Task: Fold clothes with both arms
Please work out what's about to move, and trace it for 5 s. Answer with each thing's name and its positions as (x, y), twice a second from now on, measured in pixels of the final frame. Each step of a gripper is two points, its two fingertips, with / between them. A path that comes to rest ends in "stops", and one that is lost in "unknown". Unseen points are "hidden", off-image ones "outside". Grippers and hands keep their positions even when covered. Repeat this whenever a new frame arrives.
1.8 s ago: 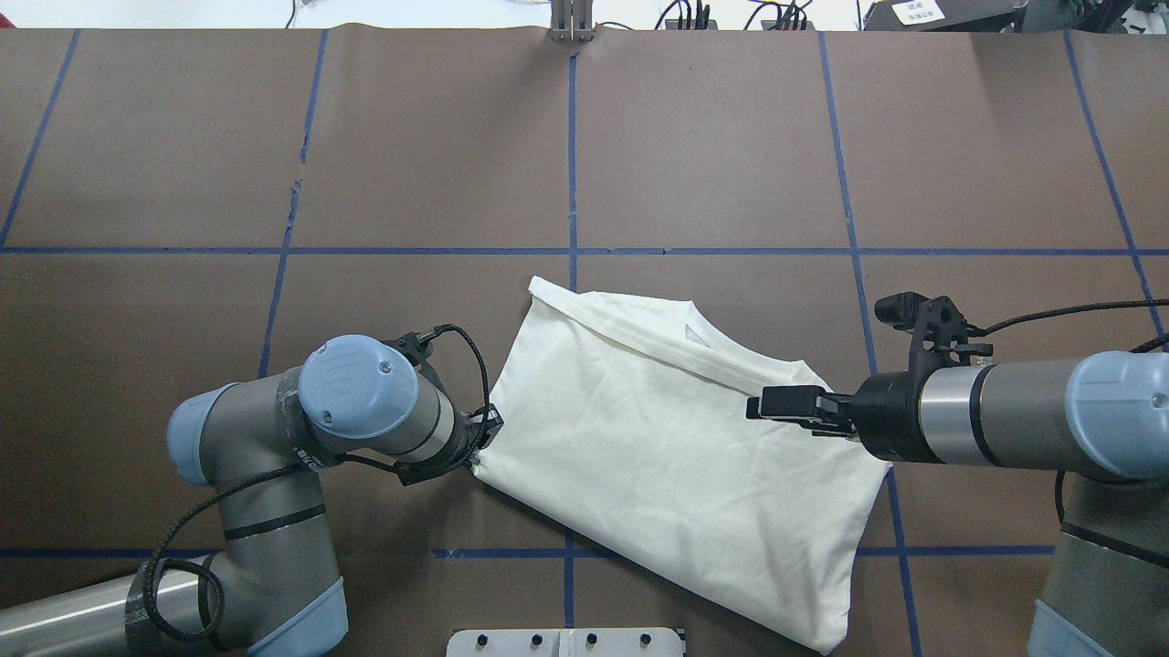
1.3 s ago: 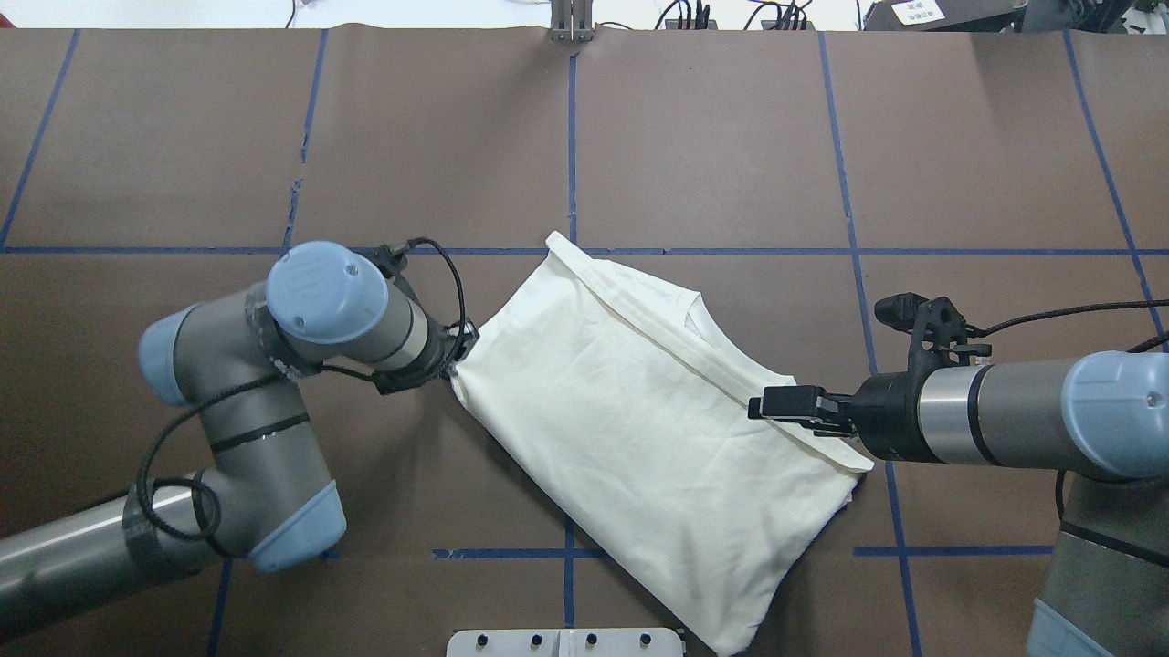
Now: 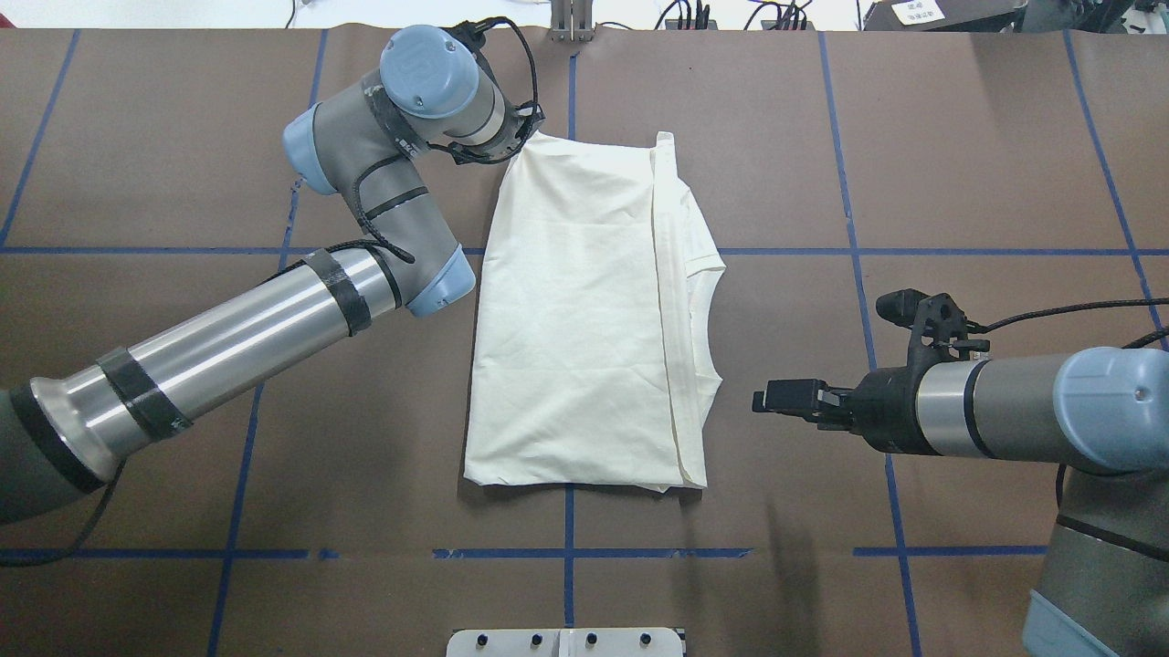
robot's left gripper: (511, 147)/(513, 146) (466, 121)/(500, 104) (433, 135)/(494, 111) (375, 160)/(446, 141) (371, 168)/(442, 150) (371, 171)/(442, 153) (371, 172)/(442, 154) (378, 175)/(449, 157) (384, 180)/(455, 162) (383, 188)/(454, 171) (401, 319)/(468, 293)
robot's right gripper: (754, 402)/(814, 418) (750, 398)/(810, 415) (717, 391)/(784, 404) (661, 399)/(731, 401) (660, 421)/(730, 417) (667, 430)/(735, 424) (671, 432)/(739, 425) (688, 422)/(758, 413) (723, 411)/(792, 400) (710, 373)/(780, 363) (669, 363)/(742, 354)

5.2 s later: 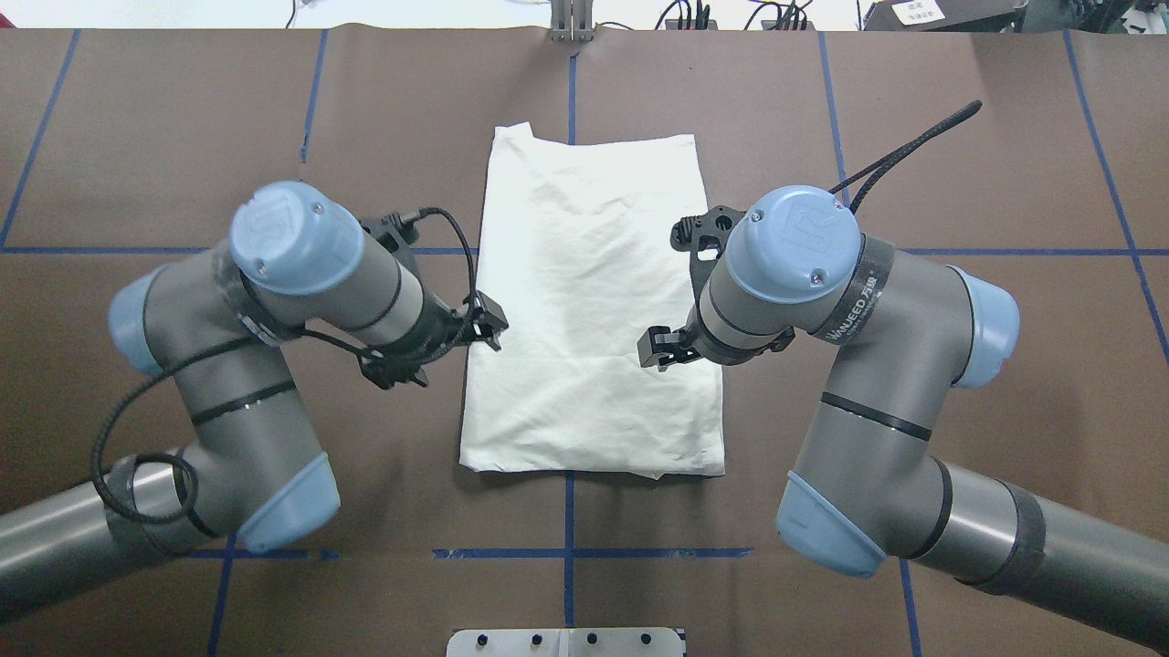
robot's left gripper: (425, 371)/(490, 341) (455, 460)/(508, 433) (444, 468)/(492, 444) (453, 476)/(486, 459) (463, 476)/(485, 465) (454, 465)/(483, 451) (454, 461)/(483, 447) (463, 455)/(474, 449) (471, 455)/(473, 454) stops
robot's right gripper: (663, 364)/(737, 355) (655, 364)/(729, 355) (653, 363)/(727, 355) (655, 364)/(729, 355) (657, 364)/(731, 356) (657, 365)/(731, 356) (660, 365)/(733, 356) (663, 363)/(737, 355) (664, 363)/(737, 355) (643, 380)/(717, 391) (631, 406)/(694, 444)

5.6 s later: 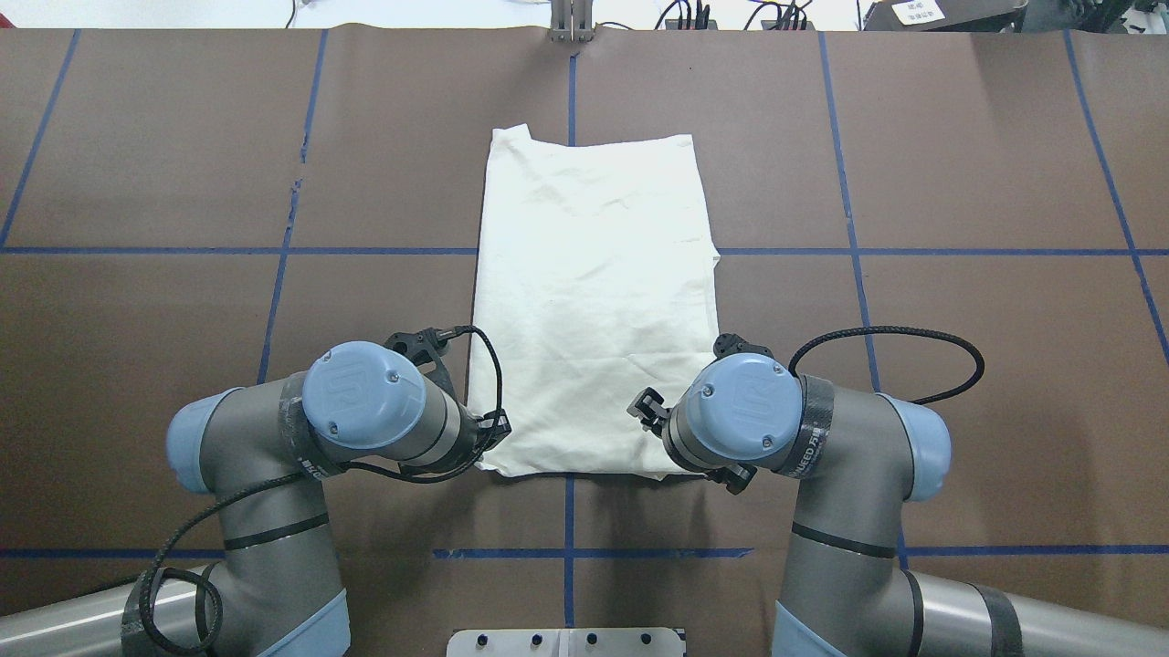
white shirt: (594, 307) (594, 307) (594, 307) (594, 307) (594, 307) (594, 307) (594, 307) (594, 328) (595, 363) (593, 387) (593, 358)
robot's left gripper: (474, 454)/(476, 453) (474, 452)/(477, 451) (474, 451)/(477, 450) (474, 450)/(476, 449) (473, 450)/(476, 449) (473, 450)/(475, 449) (474, 450)/(476, 449) (477, 453)/(479, 452) (460, 493)/(462, 492) (461, 528)/(464, 527) (470, 418)/(472, 417)
robot's right gripper: (651, 426)/(708, 469) (656, 432)/(713, 474) (656, 430)/(712, 472) (657, 430)/(713, 472) (658, 435)/(700, 467) (664, 445)/(678, 455) (659, 439)/(662, 441) (661, 444)/(663, 446) (657, 515)/(660, 517) (644, 521)/(647, 522) (673, 410)/(676, 411)

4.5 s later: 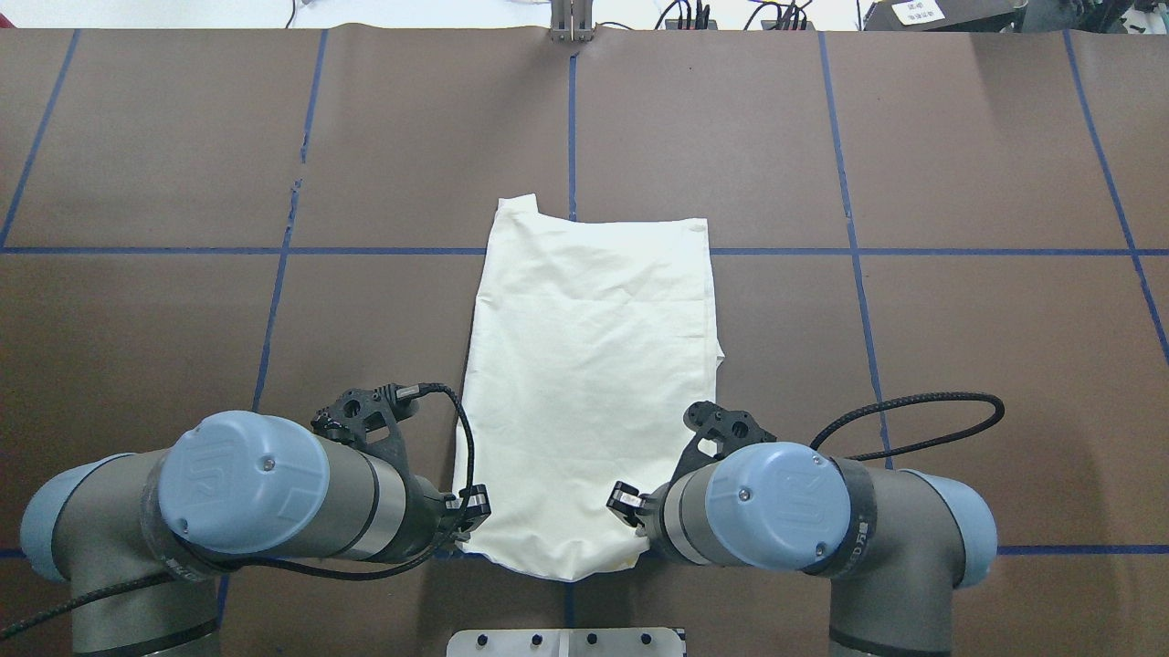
white shirt: (594, 389) (593, 361) (598, 327) (597, 301) (588, 285) (579, 269) (577, 264) (577, 263) (577, 263) (577, 266) (574, 284)
robot's left gripper: (460, 528)/(463, 527) (468, 432)/(471, 432) (489, 280)/(491, 279) (498, 230)/(500, 229) (507, 223)/(509, 222) (476, 207)/(478, 206) (434, 178)/(468, 168) (437, 197)/(493, 175) (472, 246)/(526, 222) (493, 287)/(547, 266) (486, 352)/(541, 335)
robot's right gripper: (644, 527)/(648, 528) (669, 419)/(673, 421) (680, 312)/(683, 314) (675, 245)/(677, 247) (666, 227)/(670, 230) (667, 176)/(703, 202) (672, 153)/(726, 191) (679, 158)/(735, 195) (682, 153)/(738, 190) stops

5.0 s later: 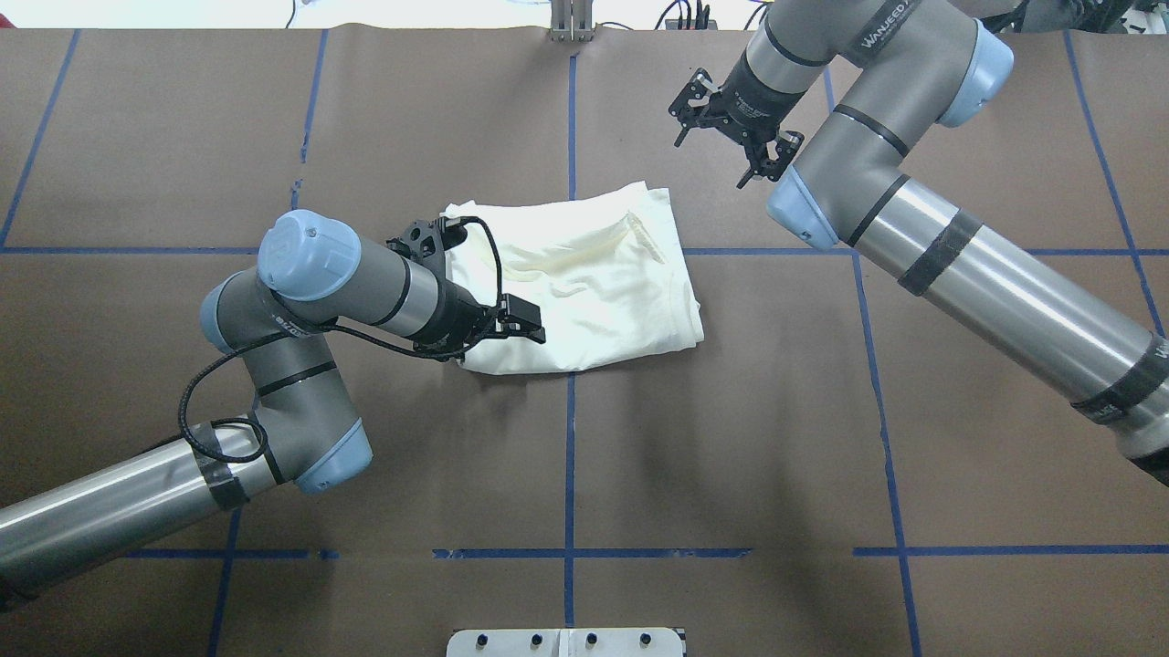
robot's left gripper: (487, 354)/(541, 337) (489, 391)/(546, 374) (427, 346)/(483, 328) (340, 246)/(395, 228) (306, 226)/(361, 210) (300, 221)/(356, 206) (299, 219)/(354, 203) (256, 175)/(311, 162) (33, 66)/(100, 77) outside outside
robot's right gripper: (681, 146)/(738, 183) (678, 144)/(735, 181) (660, 154)/(719, 190) (608, 242)/(669, 265) (584, 273)/(648, 278) (571, 247)/(634, 248) (572, 228)/(633, 228) (605, 174)/(667, 172) (812, 136)/(878, 125) (1104, 168)/(1167, 152) outside

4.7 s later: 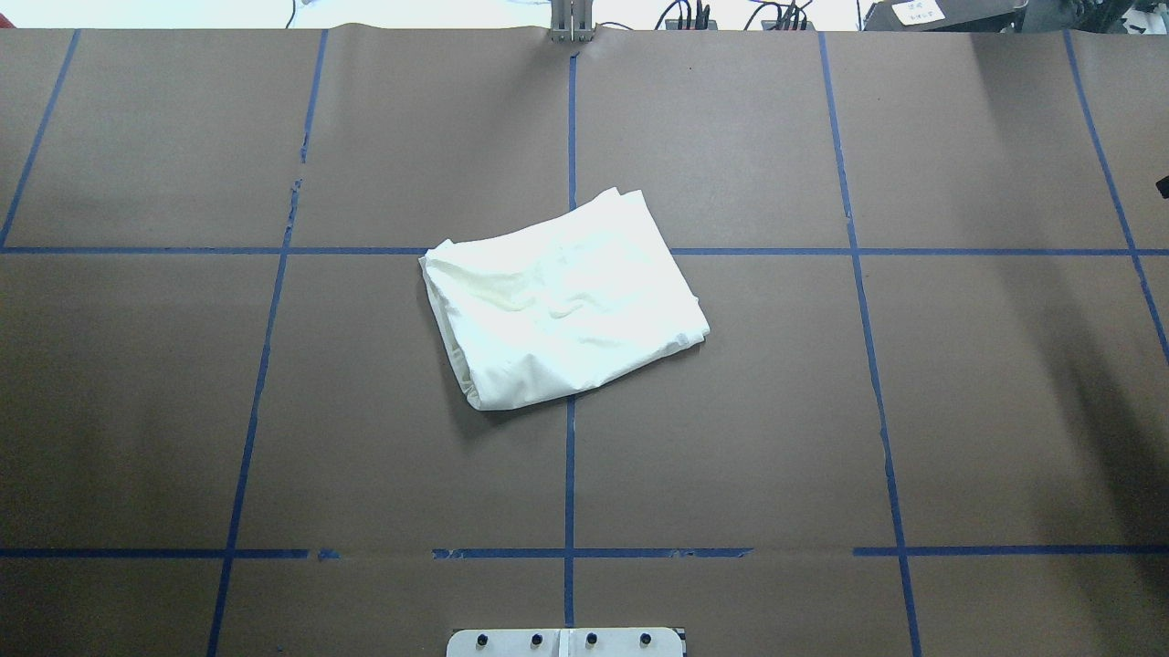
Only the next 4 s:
robot's right gripper: (1161, 191)/outside outside outside outside outside stops

